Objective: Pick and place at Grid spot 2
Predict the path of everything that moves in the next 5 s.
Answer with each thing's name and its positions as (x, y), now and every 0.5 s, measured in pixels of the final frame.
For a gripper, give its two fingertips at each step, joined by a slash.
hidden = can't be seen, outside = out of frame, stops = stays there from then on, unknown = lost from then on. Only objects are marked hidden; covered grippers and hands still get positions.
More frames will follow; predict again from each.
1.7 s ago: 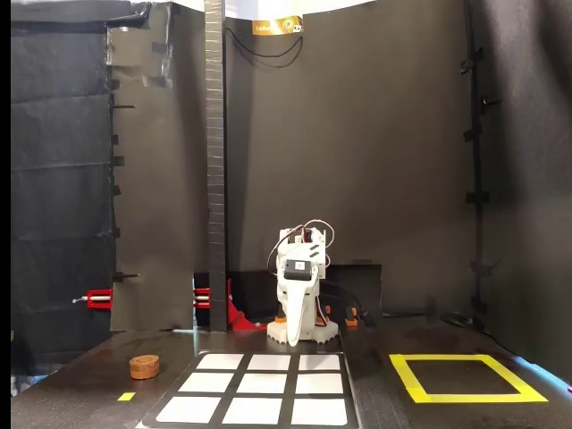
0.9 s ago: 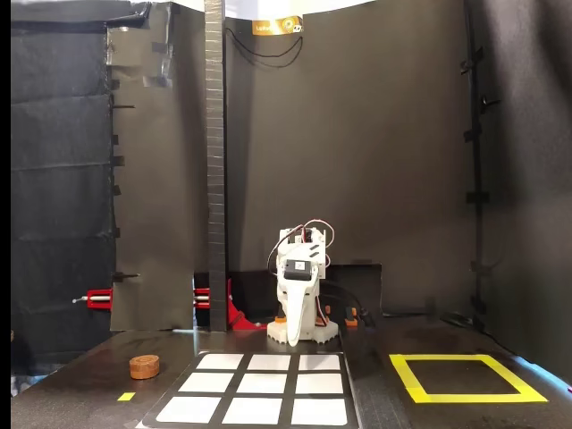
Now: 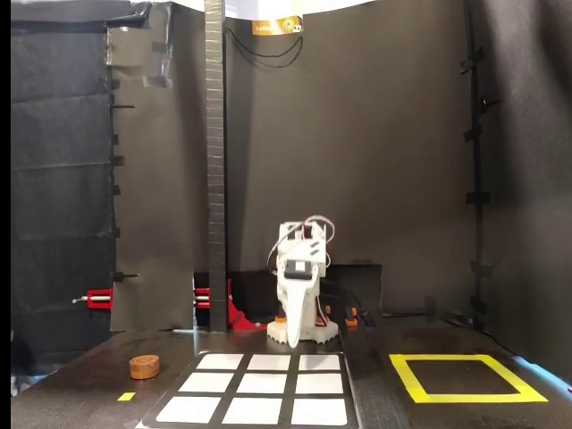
brown wooden cylinder: (144, 366) (144, 366) (144, 366) (144, 366) (144, 366) (144, 366) (143, 367) (142, 367) (153, 347) (187, 307) (243, 314)
gripper: (278, 339)/(277, 338) (260, 317)/(260, 317) (254, 323)/(254, 323) (191, 322)/(191, 322) (126, 332)/(126, 332) (121, 334)/(149, 349) (116, 372)/(148, 390) (116, 379)/(145, 396) (124, 376)/(139, 384) (152, 315)/(168, 320) (213, 326)/(224, 334)

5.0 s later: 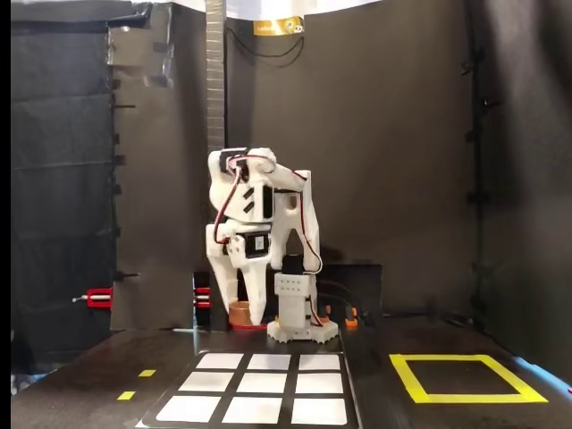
brown wooden cylinder: (243, 314) (249, 332) (255, 351) (256, 375) (252, 400) stops
gripper: (213, 326)/(224, 334) (266, 328)/(261, 338) (249, 346)/(238, 355) (233, 393)/(223, 407) (230, 416)/outside (232, 401)/outside (254, 331)/(242, 351) (252, 328)/(252, 328) (248, 266)/(248, 266) (270, 291)/(270, 291) (272, 330)/(272, 330)

